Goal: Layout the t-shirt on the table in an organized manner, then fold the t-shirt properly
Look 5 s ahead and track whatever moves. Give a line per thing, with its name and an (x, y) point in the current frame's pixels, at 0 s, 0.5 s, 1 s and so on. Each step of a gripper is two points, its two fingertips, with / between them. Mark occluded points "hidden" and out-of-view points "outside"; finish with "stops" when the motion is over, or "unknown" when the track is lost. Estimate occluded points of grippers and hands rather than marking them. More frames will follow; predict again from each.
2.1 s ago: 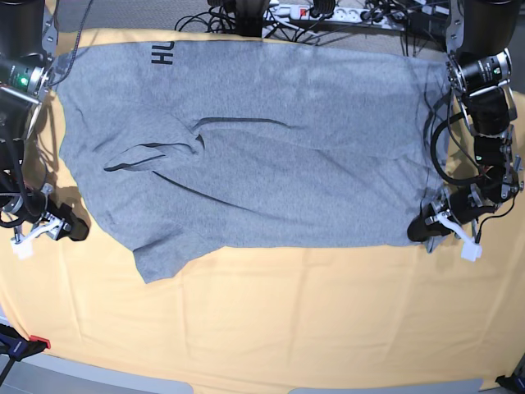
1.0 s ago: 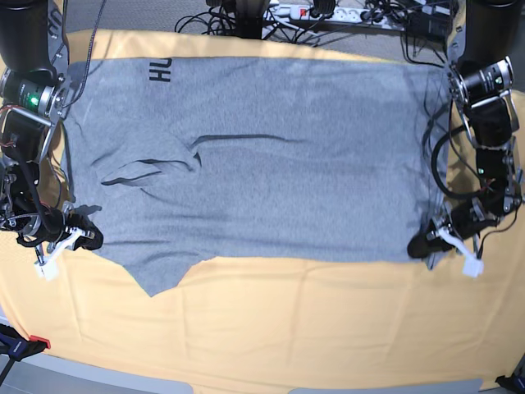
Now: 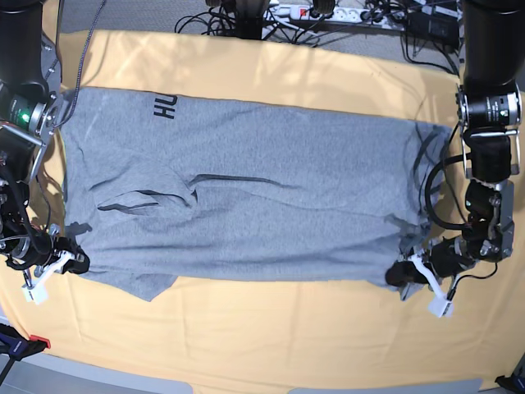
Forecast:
grey t-shirt: (249, 192) (247, 189) (243, 175) (242, 167) (240, 164) (240, 163) stops
robot's left gripper: (395, 281)/(394, 281) (388, 278)/(387, 278) (411, 250)/(411, 250) (416, 232)/(416, 231) (408, 216)/(407, 216) (421, 211)/(406, 200) stops
robot's right gripper: (89, 275)/(87, 275) (90, 252)/(88, 252) (84, 234)/(82, 235) (86, 212)/(84, 213) (79, 210)/(77, 211) (69, 209)/(50, 221) (105, 242)/(87, 247) (133, 255)/(119, 251) (147, 259)/(134, 255) (151, 264)/(137, 260) (161, 260)/(160, 260)

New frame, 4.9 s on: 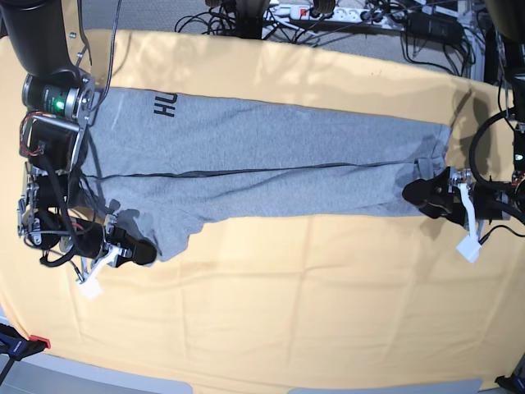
grey t-shirt: (241, 160) (245, 157) (247, 154) (247, 154) (247, 154) (247, 154) (247, 154) (247, 154) (247, 154) (247, 154) (255, 151)
robot's left gripper: (422, 210)/(407, 199) (422, 210)/(407, 199) (421, 210)/(406, 199) (425, 214)/(410, 204) (493, 253)/(477, 247) outside outside (487, 186)/(473, 188) (446, 172)/(430, 173) (398, 171)/(385, 168) (409, 164)/(407, 163)
robot's right gripper: (156, 261)/(155, 261) (167, 214)/(166, 215) (159, 131)/(158, 133) (139, 104)/(138, 106) (110, 104)/(97, 121) (55, 169)/(52, 170) (135, 155)/(134, 156) (128, 139)/(128, 140) stops

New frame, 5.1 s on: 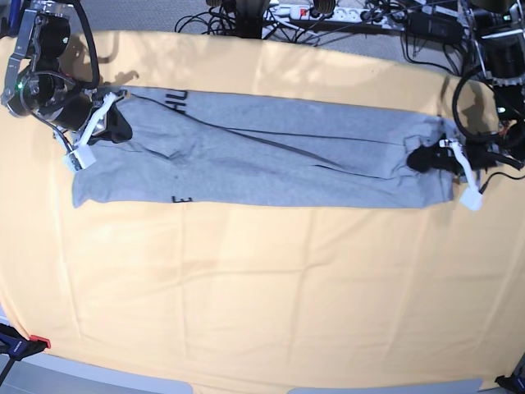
grey t-shirt: (257, 150) (267, 152) (253, 152) (223, 150) (207, 149) stops
robot's left gripper: (417, 166)/(416, 165) (428, 181)/(427, 180) (392, 185)/(390, 183) (316, 174)/(314, 172) (269, 159)/(267, 157) (279, 193)/(260, 173) (296, 187)/(295, 186) (281, 186)/(280, 185) (252, 191)/(240, 169) (326, 208)/(326, 208) (321, 173)/(320, 173)

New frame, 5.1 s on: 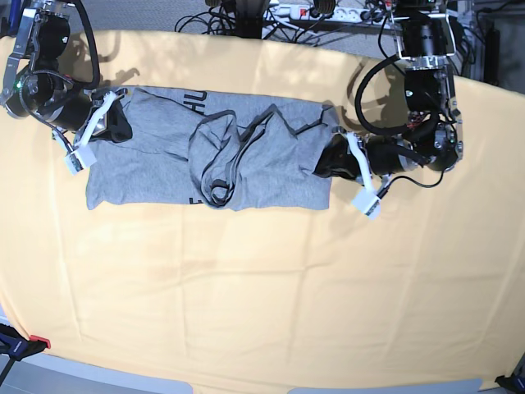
robot's left gripper: (315, 171)/(315, 171) (292, 159)/(291, 158) (275, 145)/(275, 144) (267, 133)/(267, 133) (273, 141)/(268, 119) (294, 148)/(284, 125) (271, 118)/(270, 117) (272, 122)/(263, 94) (305, 172)/(287, 137) (404, 221)/(377, 200) (413, 213)/(386, 192)
robot's right gripper: (133, 139)/(132, 140) (133, 140)/(132, 140) (132, 153)/(131, 154) (132, 157)/(131, 157) (132, 156)/(131, 157) (132, 157)/(131, 157) (132, 156)/(131, 157) (135, 159)/(127, 164) (82, 180)/(60, 185) (83, 147)/(64, 146) (140, 137)/(123, 142)

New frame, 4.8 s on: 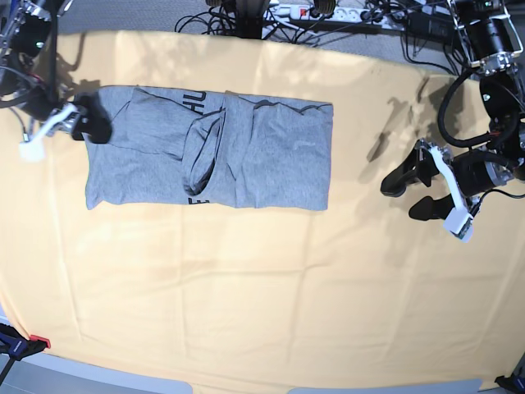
grey t-shirt: (209, 149) (195, 149) (169, 147) (178, 145) (223, 145) (249, 148) (259, 144) (261, 145) (272, 147) stops
robot's left gripper: (413, 214)/(386, 193) (413, 213)/(386, 192) (413, 213)/(386, 192) (413, 214)/(387, 193) (411, 203)/(385, 182) (412, 204)/(385, 184) (417, 203)/(390, 182) stops
robot's right gripper: (112, 138)/(95, 141) (122, 144)/(117, 145) (70, 158)/(67, 159) (121, 149)/(117, 151) (256, 149)/(253, 154) (319, 135)/(309, 164) (300, 157)/(282, 203) (256, 157)/(234, 192) (292, 189)/(290, 193) (322, 196)/(297, 231) (262, 202)/(244, 231)

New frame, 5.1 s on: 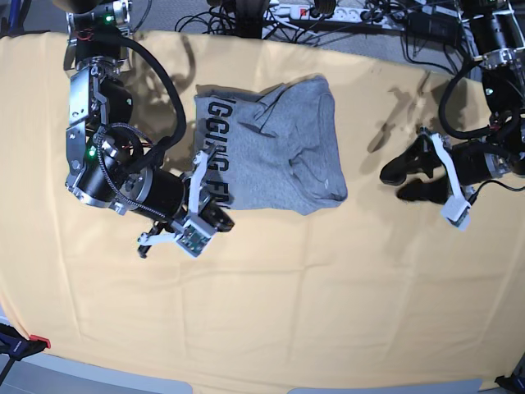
grey t-shirt: (270, 148) (270, 148) (270, 148) (270, 148) (264, 140) (268, 137) (268, 137) (278, 131) (277, 121) stops
robot's left gripper: (400, 195)/(385, 180) (319, 135)/(319, 134) (283, 71)/(283, 71) (306, 82)/(306, 82) (327, 102)/(327, 102) (372, 182)/(372, 181) (374, 220)/(374, 220) (399, 218)/(398, 218) (396, 214)/(396, 213) (393, 195)/(392, 195) (378, 143)/(378, 143)
robot's right gripper: (238, 222)/(236, 225) (219, 248)/(218, 249) (232, 235)/(232, 236) (221, 211)/(220, 212) (207, 173)/(207, 174) (190, 132)/(190, 133) (175, 174)/(174, 175) (214, 103)/(214, 104) (239, 50)/(239, 51) (178, 140)/(177, 141) (121, 142)/(120, 143)

